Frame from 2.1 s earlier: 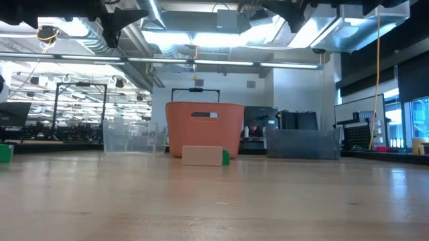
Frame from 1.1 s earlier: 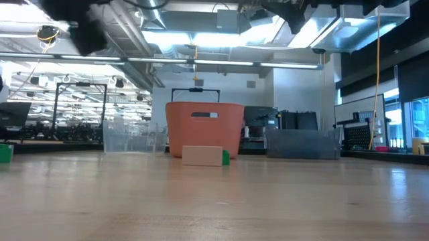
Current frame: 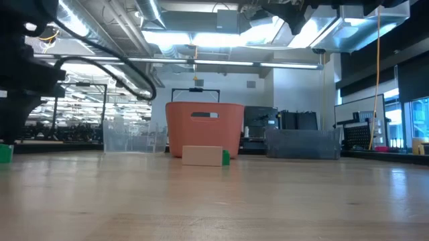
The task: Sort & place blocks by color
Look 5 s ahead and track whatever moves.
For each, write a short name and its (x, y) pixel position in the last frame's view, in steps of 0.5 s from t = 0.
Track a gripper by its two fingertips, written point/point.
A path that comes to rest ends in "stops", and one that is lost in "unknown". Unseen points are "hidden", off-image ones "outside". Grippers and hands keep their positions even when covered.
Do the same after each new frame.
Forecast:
green toy brick: (3, 153) (1, 153) (1, 153) (88, 80) (149, 17) (171, 6) (174, 25) (143, 94) (126, 135) (127, 146) (127, 147)
robot's left gripper: (8, 144)/outside (9, 155)/outside (7, 160)/outside (109, 87)/(101, 85) outside (183, 1)/outside (182, 18)/(183, 8) (133, 103)/(139, 102) (127, 122)/(135, 122) (130, 98)/(142, 93) (159, 42)/(167, 27)
robot's right gripper: outside/(262, 7) outside/(262, 7) outside/(262, 7) outside/(262, 6) outside/(262, 3) outside/(254, 9) outside/(253, 10) outside/(253, 15) stops

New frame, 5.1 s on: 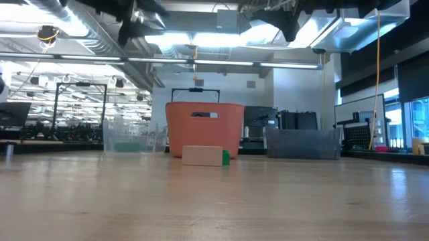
robot's left gripper: (165, 31)/(170, 14) outside outside outside outside (161, 5)/outside (161, 13)/outside stops
robot's right gripper: outside/(253, 15) outside/(252, 8) outside/(252, 8) outside/(252, 8) outside/(252, 9) outside/(257, 27) (344, 59)/(329, 91) outside outside outside (403, 145)/(381, 144)

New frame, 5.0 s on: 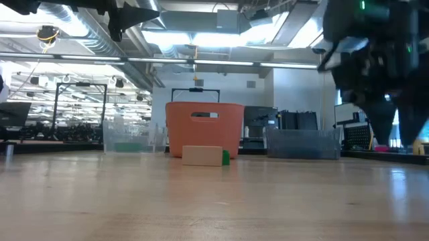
green toy brick: hidden hidden hidden hidden hidden hidden hidden hidden (380, 112) (307, 49) (270, 23)
robot's left gripper: (161, 13)/outside (161, 13)/outside (161, 13)/outside (160, 14)/outside (160, 13)/outside (161, 11)/outside (161, 11)/outside (161, 10)/outside outside stops
robot's right gripper: (403, 145)/(381, 144) (414, 99)/(394, 109) (407, 111)/(379, 117) (406, 112)/(404, 113) outside outside (424, 156)/outside outside (381, 123)/(393, 133) (292, 34)/(292, 49) (262, 18)/(261, 36)

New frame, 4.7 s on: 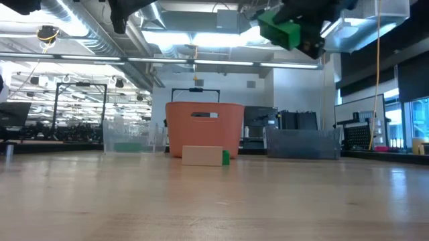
green toy brick: (279, 30) (264, 18) (244, 8) (230, 7) (222, 11) (214, 15) (212, 14) (214, 12) (216, 9) (216, 8) (210, 9)
robot's left gripper: outside outside outside (194, 13)/outside (211, 18)/outside (212, 13)/outside (211, 15)/outside (197, 12)/outside (213, 3)/outside (231, 3)/outside (222, 4)/outside
robot's right gripper: (274, 26)/(274, 42) (259, 14)/(257, 32) outside/(235, 3) (209, 12)/(210, 26) (207, 12)/(208, 25) (208, 4)/(207, 16) outside/(204, 8) outside outside/(209, 5) stops

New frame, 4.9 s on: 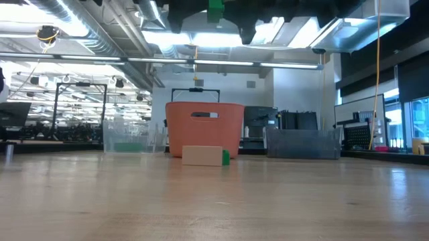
green toy brick: (215, 8) (187, 12) (158, 16) (141, 34) (141, 75) (141, 115) (141, 140) (141, 143) (141, 146) stops
robot's left gripper: (222, 4)/outside (201, 14)/(202, 4) (153, 12)/(153, 2) (146, 18)/(147, 9) (144, 80)/(150, 77) (142, 127)/(149, 126) (140, 124)/(154, 121) (161, 53)/(170, 39) (165, 8)/outside (164, 7)/outside (164, 8)/outside
robot's right gripper: outside/(209, 7) outside/(213, 16) (250, 2)/(251, 33) (255, 9)/(258, 39) (254, 12)/(259, 40) (254, 15)/(260, 43) (253, 15)/(261, 43) (254, 13)/(260, 42) (258, 0)/(258, 36) outside/(257, 34) (234, 88)/(234, 108)

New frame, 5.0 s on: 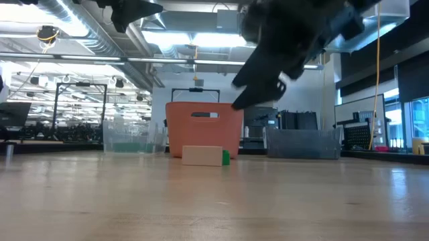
green toy brick: (210, 157) (210, 157) (210, 157) (214, 157) (269, 159) (280, 160) (280, 160) (287, 157) (298, 151) (288, 89) (251, 31)
robot's left gripper: (164, 8)/outside (163, 9)/outside (163, 10)/outside (163, 10)/outside (163, 10)/outside (163, 10)/outside (164, 9)/outside (163, 9)/outside (163, 9)/outside (164, 8)/outside (176, 30)/(170, 15)
robot's right gripper: (234, 88)/(234, 108) (217, 123)/(218, 123) (216, 143)/(216, 143) (225, 151)/(225, 151) (277, 151)/(277, 151) (283, 92)/(283, 93) (281, 129)/(277, 135) (284, 173)/(281, 168) (285, 169)/(283, 168) (297, 100)/(296, 109) (248, 12)/(245, 31)

